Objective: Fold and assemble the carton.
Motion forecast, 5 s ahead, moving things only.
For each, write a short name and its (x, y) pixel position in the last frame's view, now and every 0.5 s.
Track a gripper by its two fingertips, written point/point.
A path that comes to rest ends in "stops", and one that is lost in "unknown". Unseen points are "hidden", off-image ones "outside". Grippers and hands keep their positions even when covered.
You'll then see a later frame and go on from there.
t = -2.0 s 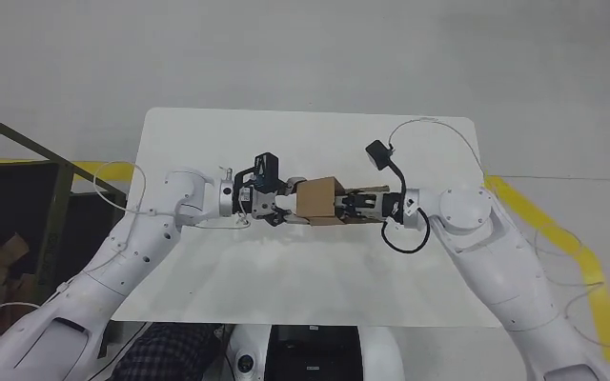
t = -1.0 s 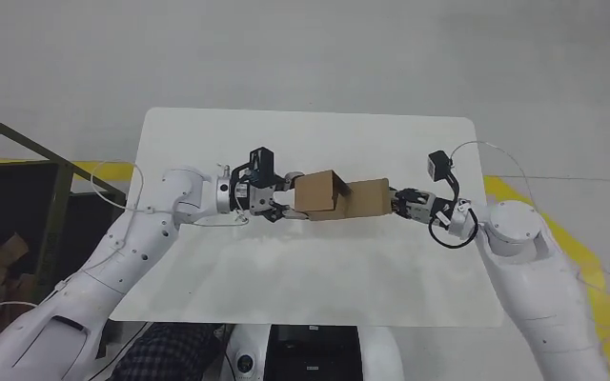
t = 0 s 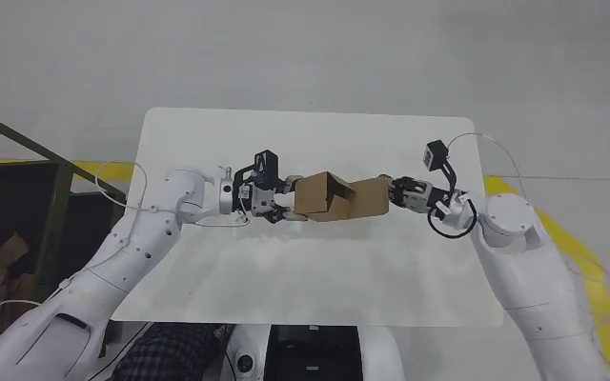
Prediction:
brown cardboard carton: (331, 198) (329, 198) (330, 199) (330, 200) (329, 201) (327, 202) (326, 203) (325, 204) (320, 204) (315, 202) (315, 201)
robot's right gripper: (372, 181)/(372, 181) (394, 163)/(391, 181) (367, 186)/(373, 204) (361, 204)/(361, 204) (352, 210)/(352, 211) (352, 210)/(352, 210) (350, 208)/(350, 208) (351, 200)/(353, 210) (363, 193)/(357, 212) (350, 194)/(343, 208) (346, 193)/(342, 203)

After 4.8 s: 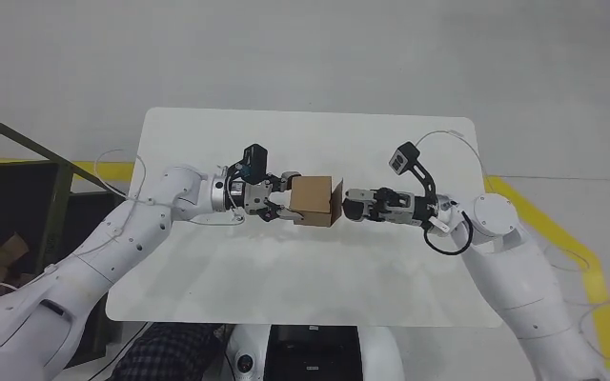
brown cardboard carton: (315, 201) (315, 202) (315, 204) (315, 203) (316, 203) (320, 201) (325, 196) (322, 204) (295, 231) (274, 246) (274, 246)
robot's left gripper: (303, 181)/(303, 219) (303, 181)/(303, 220) (303, 181)/(303, 221) (305, 184)/(305, 218) (305, 185)/(305, 218) (304, 184)/(304, 218) (305, 196)/(306, 203) (304, 197)/(305, 208) (293, 193)/(295, 207) (286, 180)/(289, 206) (253, 169)/(259, 191)
robot's right gripper: (348, 192)/(344, 204) (342, 195)/(341, 203) (337, 201)/(337, 207) (338, 200)/(337, 205) (337, 197)/(337, 207) (339, 198)/(340, 207) (340, 200)/(341, 207) (342, 199)/(344, 210) (350, 191)/(353, 204) (346, 203)/(353, 200) (323, 228)/(334, 199)

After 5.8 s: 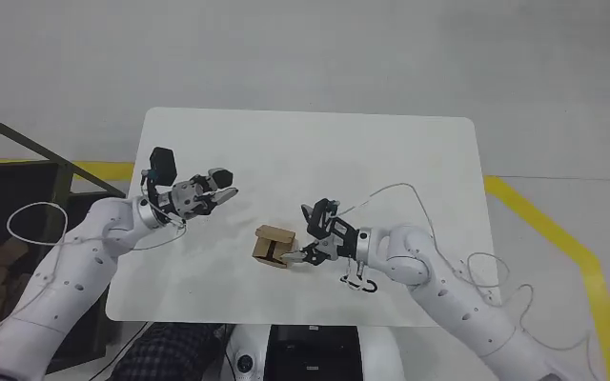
brown cardboard carton: (274, 246) (289, 223) (304, 200) (317, 182) (326, 181) (331, 180) (327, 181) (324, 182) (325, 181) (325, 183) (322, 186)
robot's left gripper: (232, 174)/(239, 193) (237, 174)/(242, 193) (241, 171)/(246, 190) (254, 173)/(259, 193) (287, 184)/(289, 206) (286, 175)/(290, 214) (290, 166)/(294, 218) (297, 162)/(301, 208) (300, 165)/(303, 200) (299, 167)/(302, 201) (297, 170)/(300, 204)
robot's right gripper: (283, 262)/(300, 213) (280, 238)/(284, 229) (307, 200)/(307, 200) (349, 178)/(349, 178) (350, 188)/(350, 188) (356, 183)/(356, 184) (353, 184)/(353, 184) (348, 186)/(348, 187) (344, 188)/(344, 188) (347, 183)/(345, 191) (392, 174)/(352, 195)

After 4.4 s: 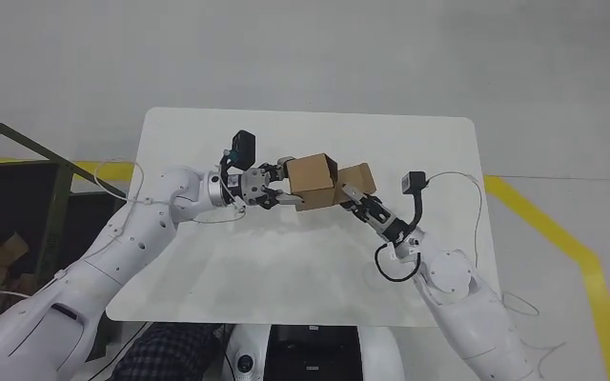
brown cardboard carton: (325, 182) (323, 185) (318, 187) (317, 190) (315, 191) (314, 194) (314, 195) (314, 195) stops
robot's left gripper: (300, 166)/(303, 201) (297, 168)/(300, 203) (296, 172)/(298, 207) (297, 175)/(298, 212) (297, 176)/(298, 213) (297, 178)/(298, 215) (298, 179)/(299, 215) stops
robot's right gripper: (344, 185)/(343, 190) (379, 179)/(350, 195) (386, 167)/(357, 184) (373, 164)/(357, 177) (356, 175)/(350, 182) (350, 178)/(345, 187) (346, 183)/(341, 194) (340, 186)/(338, 197) (339, 186)/(339, 193) (334, 189)/(335, 193) (328, 194)/(329, 199)

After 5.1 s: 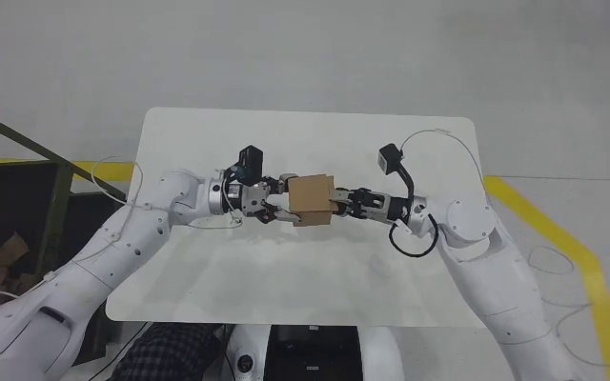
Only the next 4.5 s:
robot's left gripper: (301, 182)/(302, 218) (301, 182)/(302, 219) (303, 184)/(303, 220) (300, 185)/(301, 220) (294, 190)/(298, 222) (286, 180)/(290, 230) (252, 167)/(264, 215) (225, 155)/(243, 198) (209, 135)/(231, 173) (209, 135)/(231, 173)
robot's right gripper: (326, 195)/(328, 200) (336, 184)/(337, 193) (331, 186)/(333, 193) (348, 170)/(349, 180) (377, 168)/(369, 185) (371, 177)/(364, 191) (387, 167)/(386, 174) (403, 153)/(415, 151) (429, 130)/(453, 129) (429, 130)/(453, 129)

